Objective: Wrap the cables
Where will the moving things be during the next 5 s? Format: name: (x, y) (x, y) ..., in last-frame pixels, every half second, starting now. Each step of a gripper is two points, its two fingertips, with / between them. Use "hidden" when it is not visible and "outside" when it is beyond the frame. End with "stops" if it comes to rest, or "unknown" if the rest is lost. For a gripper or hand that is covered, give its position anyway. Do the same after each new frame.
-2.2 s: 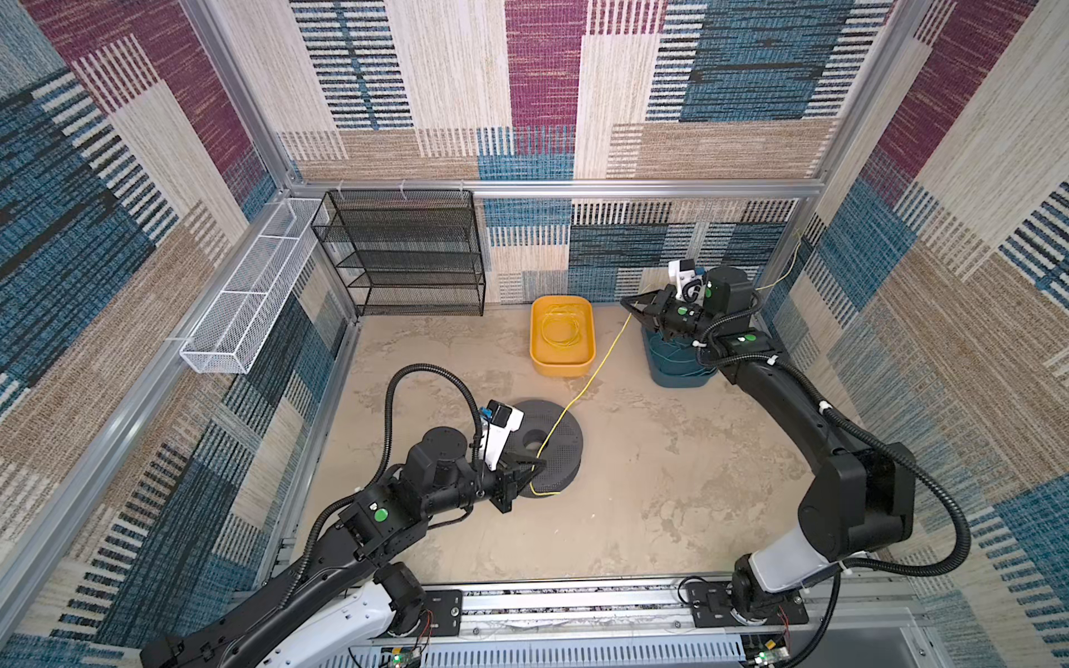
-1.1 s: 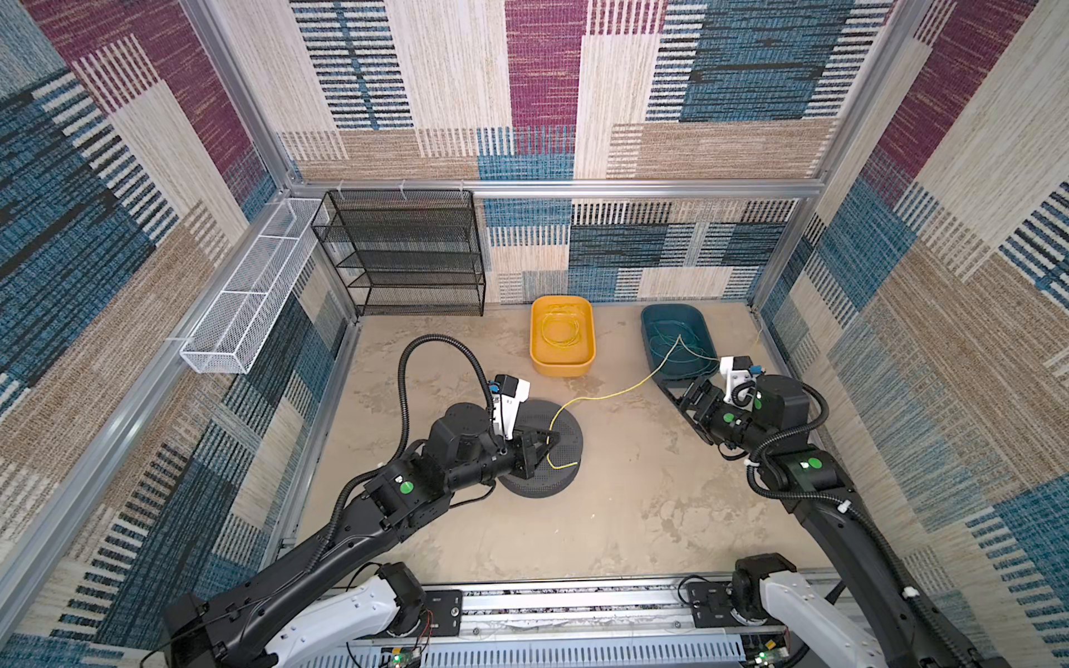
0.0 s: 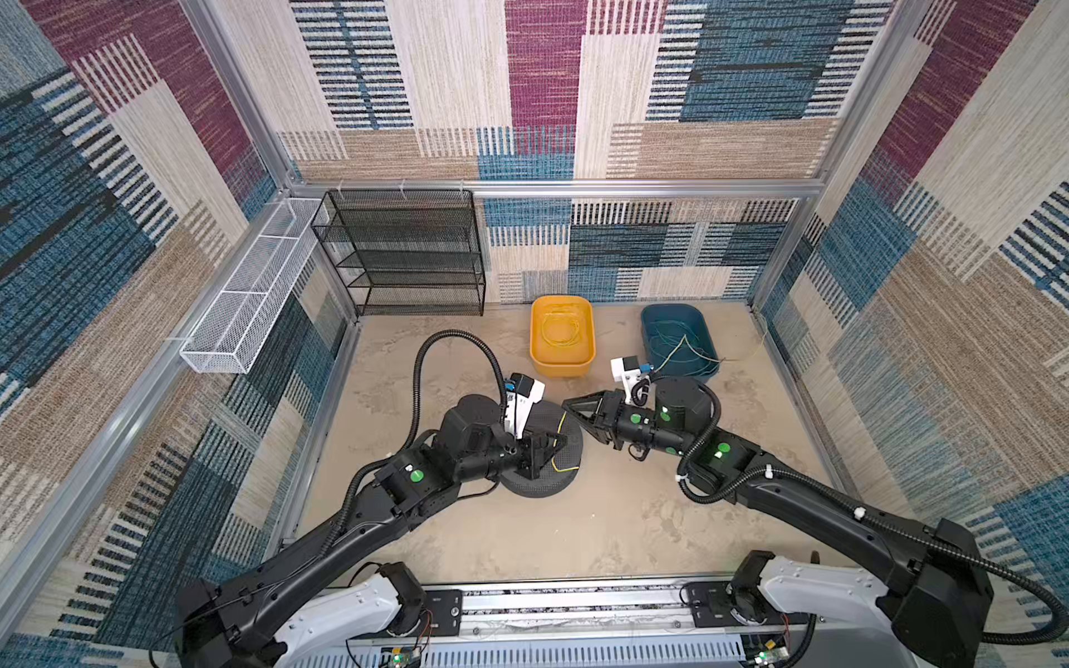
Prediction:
yellow cable: (651, 374) (651, 369) (655, 374) (658, 377) (658, 379) (649, 364) (638, 345) (650, 327) (668, 311) (675, 346) (680, 363)
robot's left gripper: (566, 440)/(567, 440) (541, 443)/(566, 455) (529, 458)/(544, 463) (559, 454)/(575, 469) (561, 435)/(567, 439) (561, 438)/(561, 438) (565, 448)/(566, 449) (559, 458)/(559, 458) (535, 479)/(545, 487) (534, 431)/(566, 456) (560, 420)/(583, 439)
robot's right gripper: (563, 405)/(566, 411) (563, 399)/(564, 400) (572, 395)/(573, 396) (577, 390)/(577, 391) (581, 390)/(581, 391) (580, 376)/(580, 377) (574, 355)/(574, 355) (574, 353)/(574, 354) (593, 318)/(594, 319) (595, 357)/(595, 358) (603, 373)/(603, 374)

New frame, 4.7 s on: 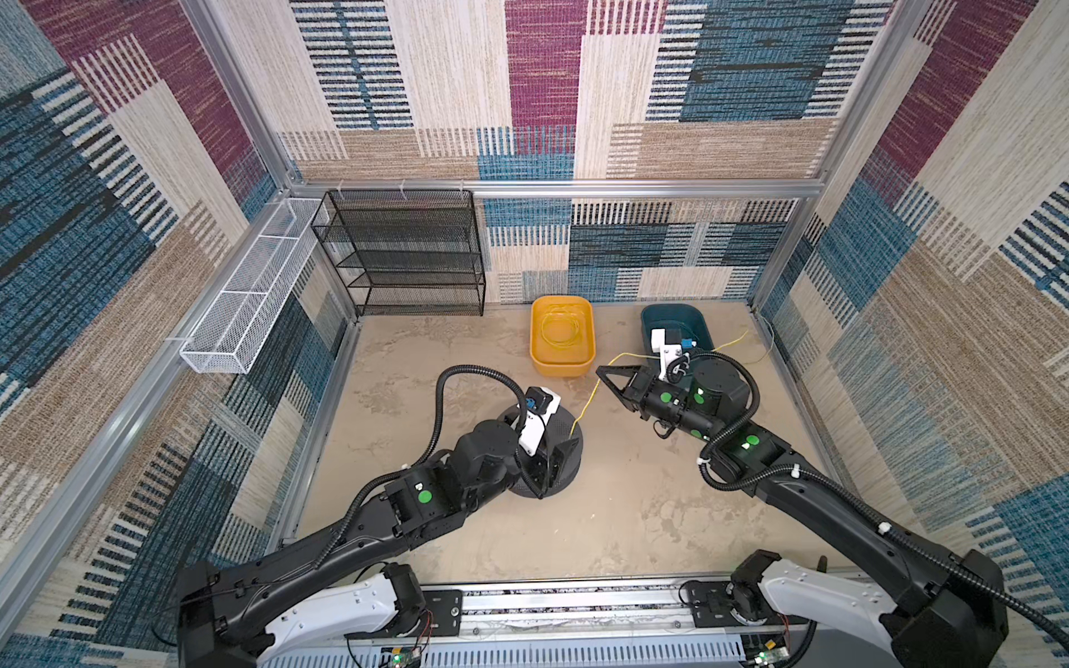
yellow cable: (678, 357) (681, 367) (681, 371) (686, 381) (691, 390) (689, 389) (685, 386) (685, 387) (682, 395) (678, 402) (676, 403)
robot's left gripper: (547, 419)/(576, 440) (570, 428)/(586, 443) (577, 444)/(578, 445) (585, 443)/(585, 443) (591, 447)/(592, 447) (587, 452)/(587, 453) (558, 454)/(570, 461) (490, 462)/(521, 466) (474, 476)/(501, 463) (489, 472)/(509, 459) (497, 463)/(513, 454)
robot's right gripper: (598, 370)/(598, 371) (603, 379)/(604, 379) (606, 382)/(607, 383) (614, 393)/(622, 405) (598, 415)/(608, 425) (584, 415)/(584, 416) (583, 408)/(583, 409) (583, 407)/(583, 408) (578, 418)/(579, 418) (568, 435)/(568, 436) (564, 437)/(565, 438)

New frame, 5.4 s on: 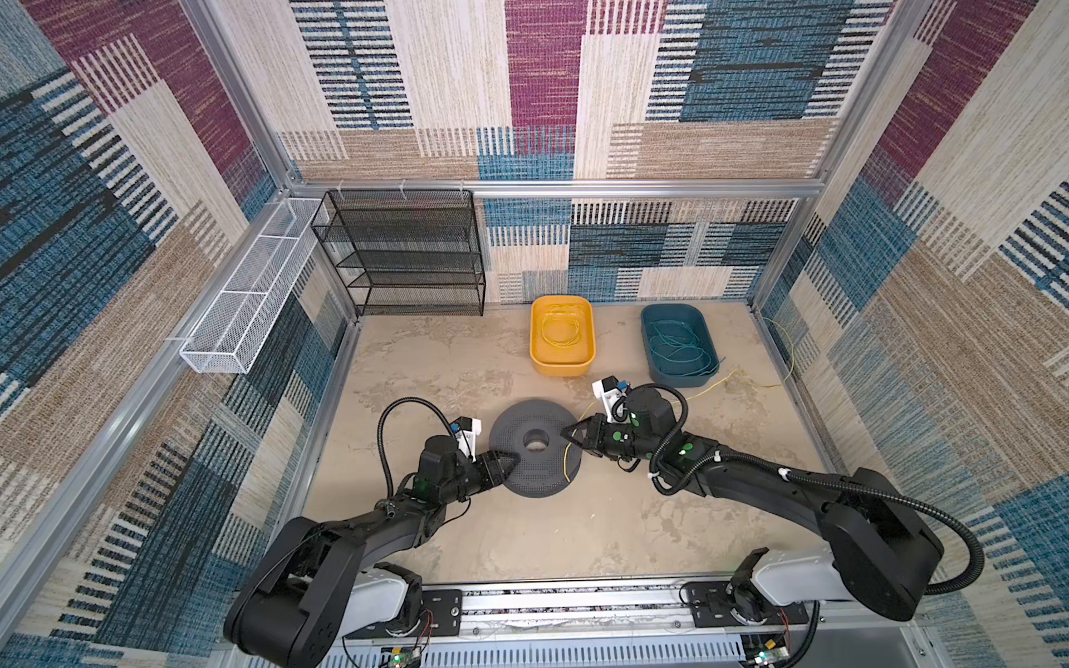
yellow cable: (675, 401) (674, 396) (680, 391) (684, 387) (685, 387) (685, 387) (685, 387) (674, 382) (636, 364) (618, 363) (612, 365)
dark grey spool: (536, 446) (521, 418) (507, 411) (506, 414) (514, 422) (519, 424) (521, 426) (521, 431) (519, 442) (520, 453) (521, 455)
robot's left gripper: (507, 463)/(518, 458) (512, 431)/(513, 431) (495, 426)/(497, 426) (523, 426)/(524, 426) (526, 434)/(528, 434) (533, 431)/(534, 431) (530, 437)/(542, 437) (523, 410)/(548, 410) (485, 459)/(509, 459) (500, 463)/(516, 464) (503, 465)/(524, 469)
robot's right gripper: (562, 433)/(562, 433) (562, 426)/(563, 427) (570, 415)/(571, 415) (581, 410)/(582, 411) (580, 412)/(581, 412) (580, 411)/(581, 411) (580, 411)/(581, 412) (581, 412)/(582, 412) (531, 396)/(532, 396) (512, 399)/(513, 399) (503, 407)/(504, 407)

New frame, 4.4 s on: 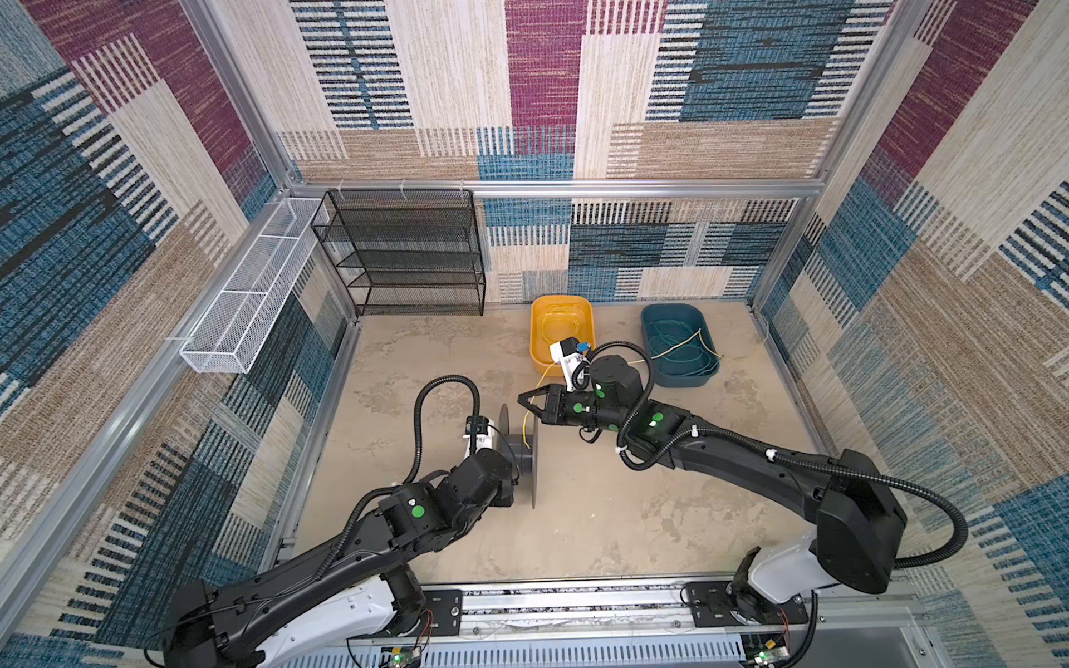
yellow cable: (620, 362) (613, 364) (608, 366) (608, 370) (608, 376) (606, 377) (605, 379) (605, 380) (606, 382) (602, 376) (597, 368)
dark grey spool: (519, 453) (520, 454) (521, 457) (522, 466) (521, 473) (522, 475) (523, 477) (523, 483) (523, 490) (512, 481) (501, 469)
robot's left gripper: (494, 465)/(510, 465) (505, 462)/(523, 464) (495, 463)/(525, 471) (501, 465)/(528, 474) (507, 461)/(532, 469) (508, 461)/(522, 466) (510, 461)/(515, 463) (509, 462)/(511, 463) (503, 462)/(505, 463) (485, 452)/(486, 453) (474, 439)/(477, 439)
robot's right gripper: (518, 400)/(519, 400) (504, 407)/(505, 407) (505, 413)/(506, 413) (503, 422)/(504, 422) (501, 428)/(502, 428) (502, 431)/(503, 431) (502, 432)/(502, 432) (502, 431)/(502, 431) (528, 410)/(546, 413) (613, 380)/(626, 382) (678, 353)/(696, 355)

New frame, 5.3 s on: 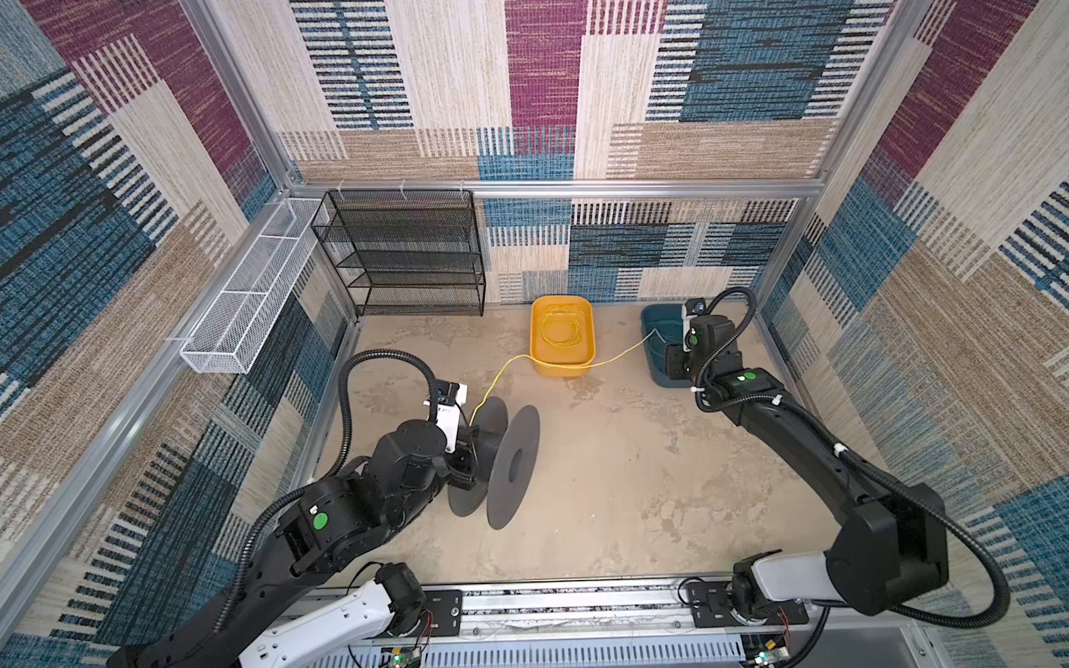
yellow cable: (595, 364) (586, 356) (578, 349) (576, 337) (576, 318) (553, 321) (524, 329) (507, 349) (497, 377) (516, 380) (527, 355)
dark grey spool: (496, 461) (496, 450) (496, 438) (498, 428) (496, 412) (473, 354) (444, 286) (419, 266) (396, 277) (402, 314) (411, 353)
robot's left gripper: (475, 427)/(477, 428) (474, 419)/(476, 420) (475, 401)/(477, 402) (477, 391)/(479, 391) (475, 378)/(477, 378) (450, 330)/(452, 330) (402, 269)/(403, 268) (354, 234)/(356, 233) (341, 258)/(343, 257) (351, 294)/(354, 293) (404, 333)/(407, 333)
robot's right gripper: (668, 349)/(697, 347) (661, 337)/(687, 330) (665, 342)/(688, 334) (674, 332)/(681, 329) (686, 308)/(688, 307) (677, 298)/(679, 298) (618, 338)/(619, 337) (585, 392)/(586, 391) (555, 404)/(556, 403) (560, 393)/(561, 391) (566, 340)/(567, 338)

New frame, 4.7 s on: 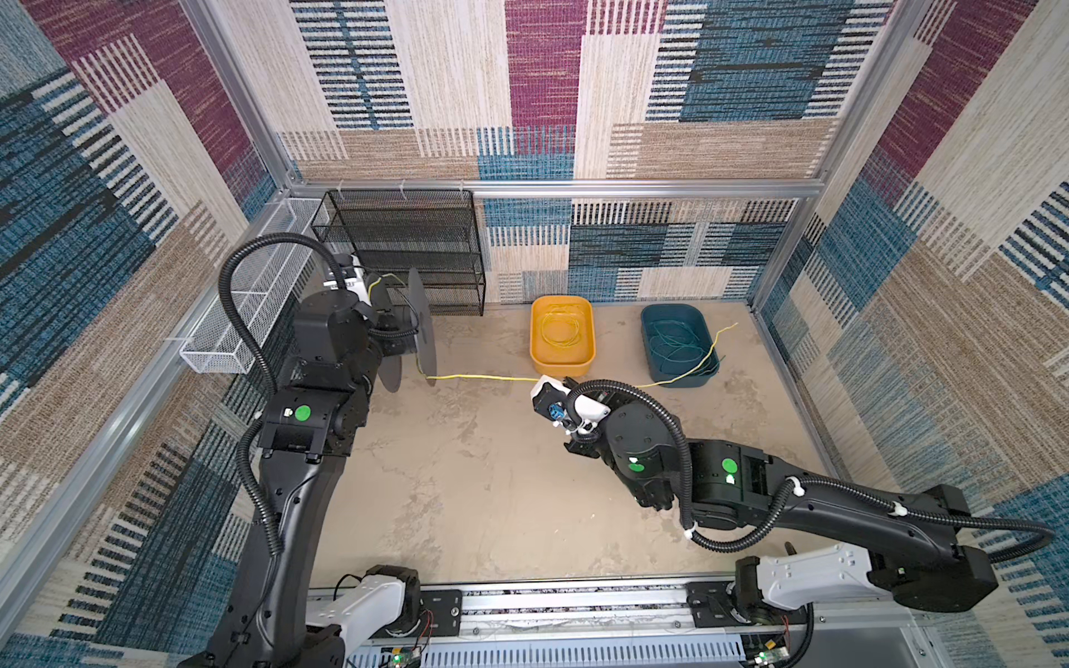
yellow cable: (524, 379) (529, 339) (533, 298) (548, 266) (550, 288) (537, 307) (520, 314) (502, 333) (486, 374) (475, 411) (472, 419)
dark grey spool: (406, 331) (414, 368) (423, 406) (442, 392) (450, 392) (459, 352) (464, 305) (466, 293) (469, 322) (460, 360) (457, 373)
robot's left gripper: (374, 306)/(376, 306) (406, 351)/(409, 352) (409, 380)/(411, 381) (420, 389)/(422, 390) (420, 393)/(422, 394) (424, 350)/(427, 351) (420, 297)/(423, 297) (438, 280)/(441, 280) (441, 316)/(443, 316) (435, 360)/(437, 360) (434, 373)/(436, 372)
robot's right gripper: (566, 382)/(567, 380) (565, 320)/(567, 318) (577, 264)/(578, 263) (596, 226)/(597, 224) (589, 264)/(590, 262) (585, 321)/(586, 320) (557, 362)/(558, 360) (528, 416)/(529, 415) (505, 448)/(506, 447) (497, 470)/(498, 468) (490, 481)/(493, 474)

